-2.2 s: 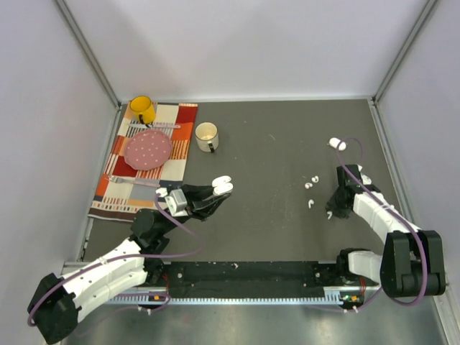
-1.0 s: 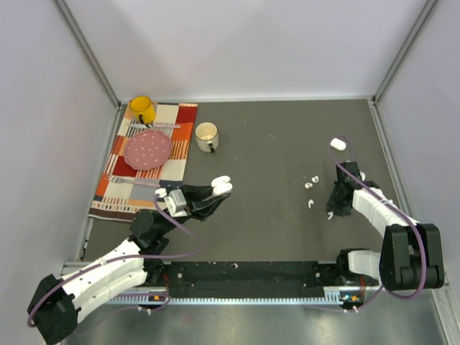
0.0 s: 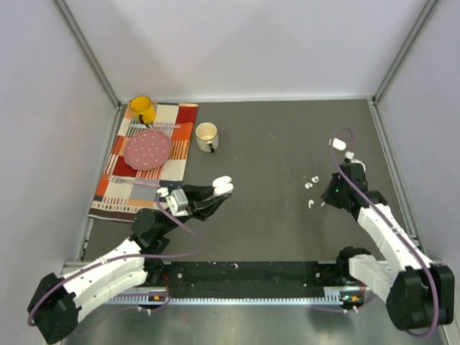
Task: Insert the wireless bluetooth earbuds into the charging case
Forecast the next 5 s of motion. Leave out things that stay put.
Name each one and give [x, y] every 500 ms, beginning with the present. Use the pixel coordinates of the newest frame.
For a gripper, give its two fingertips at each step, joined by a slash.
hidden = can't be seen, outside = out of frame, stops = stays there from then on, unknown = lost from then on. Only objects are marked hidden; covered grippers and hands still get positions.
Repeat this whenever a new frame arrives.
white stemmed earbud: [323, 203] [298, 182] [274, 160] [255, 164] [239, 175] [231, 181] stops
robot's right gripper: [323, 197]/[326, 198] [312, 164]/[314, 164] [274, 154]/[277, 153] [252, 158]/[255, 156] [237, 169]/[240, 168] [231, 178]/[233, 176] [233, 177]/[235, 175] [233, 177]/[236, 175] [234, 178]/[236, 176] [233, 181]/[235, 179] [228, 186]/[245, 172]

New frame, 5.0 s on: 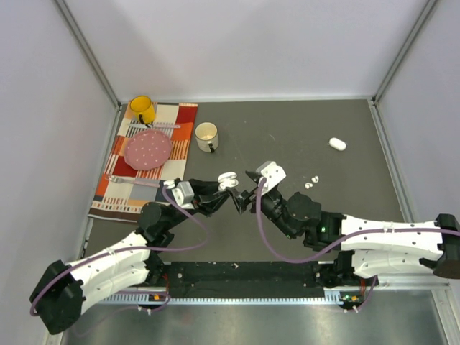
white earbud charging case: [228, 181] [224, 180] [224, 180] [219, 180] stops
white stemmed earbud: [232, 183] [229, 181] [229, 182] [224, 182] stops
robot's left gripper: [232, 182]/[235, 188] [228, 180]/[232, 186] [227, 180]/[231, 187] [224, 181]/[227, 187] stops
robot's right gripper: [228, 186]/[245, 172] [259, 159]/[288, 151] [311, 171]/[334, 182] [301, 188]/[324, 200] [309, 194]/[322, 201] [310, 197]/[320, 201] [308, 197]/[317, 201] stops

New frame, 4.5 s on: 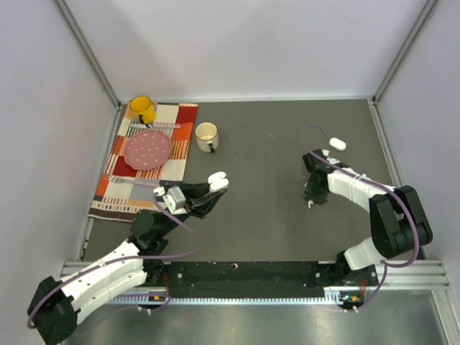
white stemmed earbud: [310, 203] [310, 203] [310, 202] [308, 199] [309, 185] [310, 167] [288, 164] [261, 173] [234, 182] [224, 186] [222, 186]
robot's right gripper: [309, 199]/[314, 201] [310, 200]/[314, 202] [311, 200]/[313, 201] [311, 199]/[313, 200] [313, 178]/[315, 179] [316, 161]/[318, 161] [292, 157]/[294, 156] [259, 172]/[260, 170] [231, 181]/[232, 179] [227, 180]/[228, 178] [225, 181]/[226, 179]

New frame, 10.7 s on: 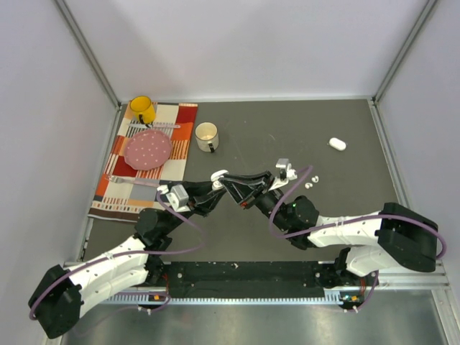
robot's right gripper: [221, 177]/[223, 175] [221, 176]/[222, 175] [219, 177]/[220, 175] [219, 177]/[220, 175] [218, 178]/[221, 174] [219, 176]/[220, 175] [217, 176]/[220, 173] [219, 175]/[221, 172] [219, 175]/[221, 174] [217, 175]/[221, 171] [234, 169]/[243, 159]

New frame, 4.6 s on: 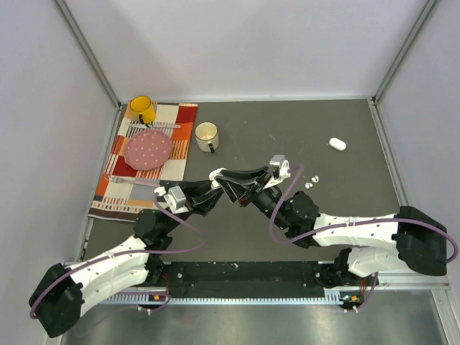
white earbud charging case: [218, 178] [215, 177] [217, 179] [227, 185] [237, 189] [243, 186] [248, 180] [253, 174] [257, 174] [256, 177] [256, 179]
white stemmed earbud: hidden [220, 178] [222, 181] [232, 187] [241, 192] hidden hidden hidden hidden hidden hidden
white stemmed earbud: [214, 182] [213, 182] [214, 184] [223, 189] [233, 192] hidden hidden hidden hidden hidden hidden
robot's left gripper: [224, 178]/[228, 184] [220, 177]/[224, 182] [221, 179]/[225, 184] [231, 187]/[233, 193] [243, 191]/[244, 198] [245, 191]/[246, 197] [244, 177]/[247, 182] [251, 176]/[255, 176] [257, 179]/[261, 178] [257, 181]/[260, 179] [255, 183]/[261, 178]
robot's right gripper: [217, 175]/[221, 171] [237, 168]/[247, 158] [254, 153]/[275, 149] [262, 157]/[277, 159] [245, 165]/[262, 168] [236, 180]/[254, 179] [265, 173]/[287, 175] [278, 172]/[300, 178] [284, 173]/[306, 180] stops

